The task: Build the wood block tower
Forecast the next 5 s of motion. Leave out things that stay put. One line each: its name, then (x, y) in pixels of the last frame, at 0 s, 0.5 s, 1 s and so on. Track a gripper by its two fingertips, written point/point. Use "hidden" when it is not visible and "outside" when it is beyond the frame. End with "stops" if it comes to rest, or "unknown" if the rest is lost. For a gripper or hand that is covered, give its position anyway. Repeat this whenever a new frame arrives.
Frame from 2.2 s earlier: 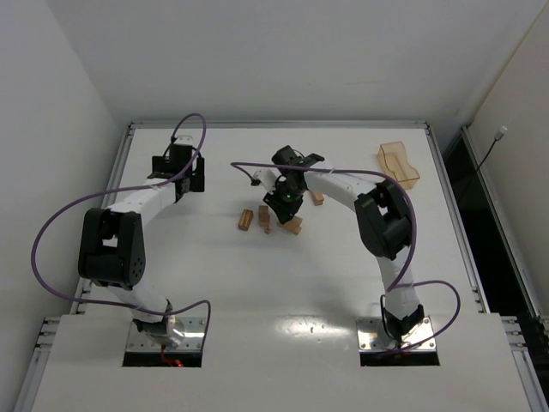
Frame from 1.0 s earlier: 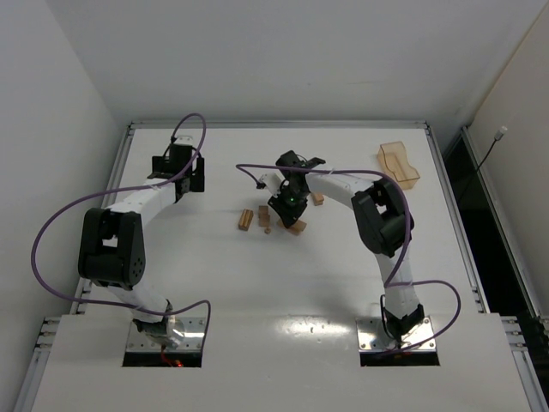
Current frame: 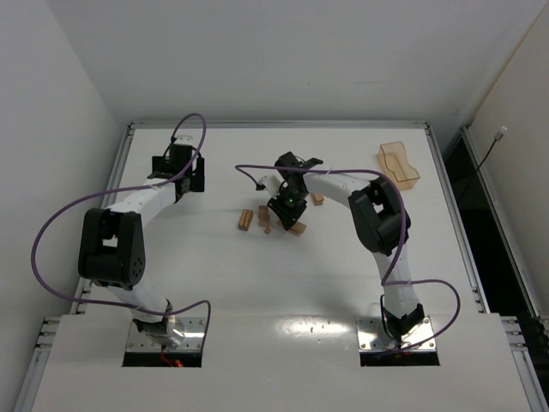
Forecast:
rectangular wood block: (293, 226) (293, 226) (293, 226) (292, 224) (291, 215) (296, 203) (300, 196) stops
robot's right gripper: (286, 228)/(288, 225) (285, 229)/(288, 224) (285, 228)/(288, 223) (285, 225)/(287, 222) (285, 217)/(288, 214) (290, 203)/(293, 201) (295, 194)/(299, 192) (293, 193)/(299, 190) (291, 193)/(302, 188) (291, 193)/(302, 187) (281, 176)/(292, 170)

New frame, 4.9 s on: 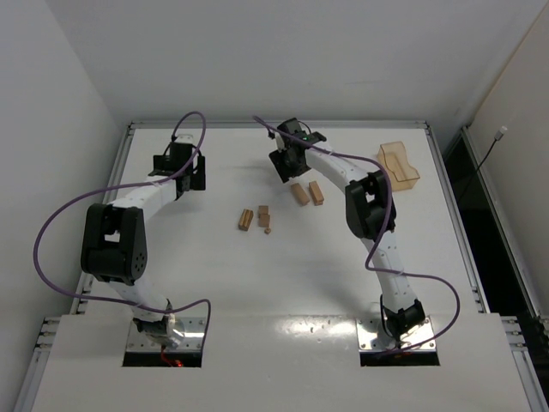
robot's left gripper: (167, 183)/(196, 183) (168, 182)/(196, 182) (212, 180)/(239, 187) (264, 179)/(264, 179) (275, 198)/(275, 198) (272, 200)/(272, 200) (269, 199)/(269, 199) (258, 193)/(258, 193) (242, 185)/(242, 185) (233, 180)/(235, 180) (232, 180)/(233, 180)
robot's right gripper: (284, 181)/(294, 175) (281, 143)/(292, 137) (340, 153)/(351, 148) (368, 169)/(389, 163) (354, 182)/(373, 179) (335, 187)/(340, 186) (331, 191)/(336, 190) (325, 194)/(331, 193) (324, 197)/(331, 196) (322, 197)/(331, 196) (318, 197)/(328, 195)

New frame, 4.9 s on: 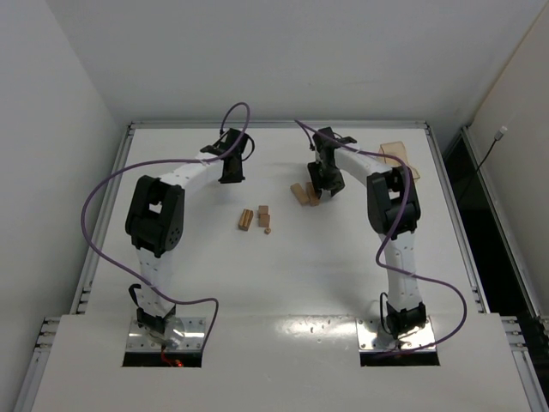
rectangular wood block: (299, 194) (299, 194) (296, 194) (292, 196) (288, 197) (286, 197) stops
rectangular wood block: (312, 194) (309, 194) (306, 195) (301, 197) (298, 197) (295, 198) stops
robot's left gripper: (232, 181)/(234, 181) (232, 180)/(233, 180) (230, 180)/(233, 180) (229, 180)/(232, 180) (227, 179)/(230, 179) (226, 179)/(229, 179) (226, 179)/(229, 179) (226, 180)/(229, 180) (217, 193)/(227, 192) (230, 214)/(244, 214) (240, 218)/(253, 219)
robot's right gripper: (319, 198)/(328, 196) (316, 197)/(327, 195) (311, 197)/(323, 195) (307, 198)/(320, 196) (303, 198)/(316, 196) (301, 199)/(314, 197) (299, 202)/(312, 200) (304, 205)/(317, 202) (324, 180)/(340, 176) (340, 163)/(361, 154) (347, 171)/(368, 162)

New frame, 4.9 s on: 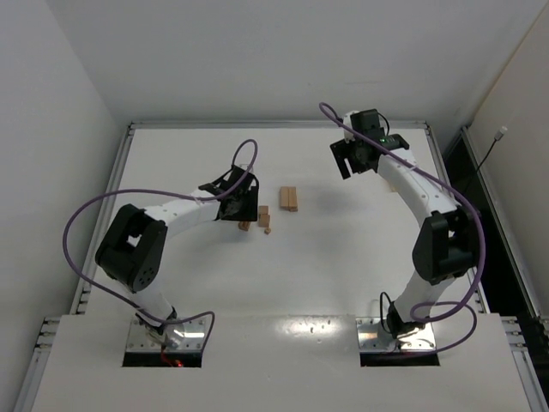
notched wood block: (263, 216) (263, 216) (263, 216) (263, 216) (263, 216) (263, 216) (263, 216) (262, 215) (264, 209) (273, 186) (283, 182)
robot's left gripper: (241, 217)/(254, 218) (243, 211)/(256, 212) (260, 200)/(274, 203) (261, 213)/(275, 216) (261, 212)/(274, 214) (260, 216)/(272, 217) (259, 216)/(269, 217) (262, 214)/(268, 215) (260, 211)/(267, 211) (276, 180)/(283, 180) (283, 186)/(289, 186)
robot's right gripper: (346, 171)/(367, 163) (348, 171)/(368, 163) (346, 173)/(366, 165) (345, 175)/(366, 167) (345, 175)/(365, 167) (345, 177)/(366, 169) (344, 180)/(364, 172) stops

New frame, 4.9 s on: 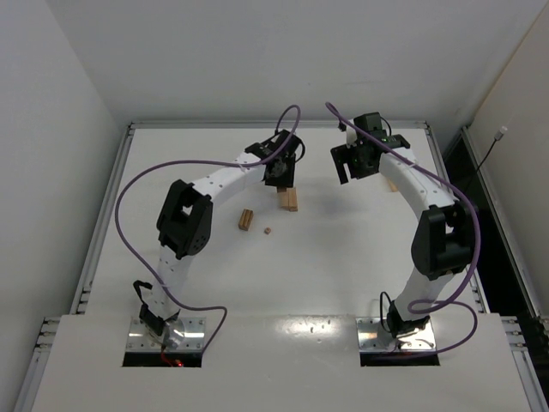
notched wood block: (282, 182) (286, 184) (288, 187) (290, 190) stops
robot's left gripper: (282, 185)/(289, 186) (286, 186)/(292, 186) (287, 190)/(294, 191) (290, 192)/(296, 192) (290, 192)/(296, 193) (290, 192)/(296, 193) (288, 194)/(294, 194) (287, 194)/(293, 195) (286, 194)/(296, 195) (285, 184)/(297, 185) (241, 197)/(254, 198)

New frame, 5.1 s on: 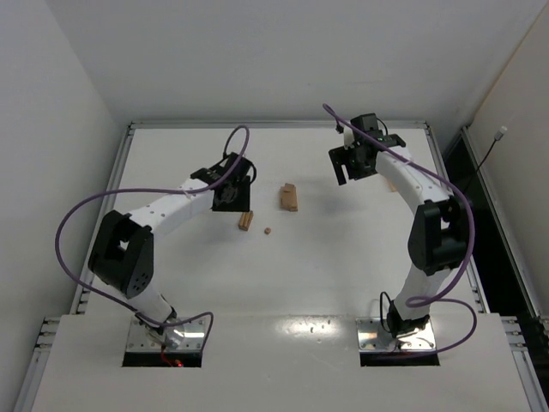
ridged wood block: (245, 220) (245, 220) (248, 213) (261, 182) (280, 185) (284, 186) stops
robot's left gripper: (231, 209)/(245, 210) (241, 219)/(253, 219) (246, 221)/(252, 221) (257, 189)/(263, 189) (282, 185)/(288, 185) (284, 188)/(290, 189) (287, 188)/(293, 188) stops

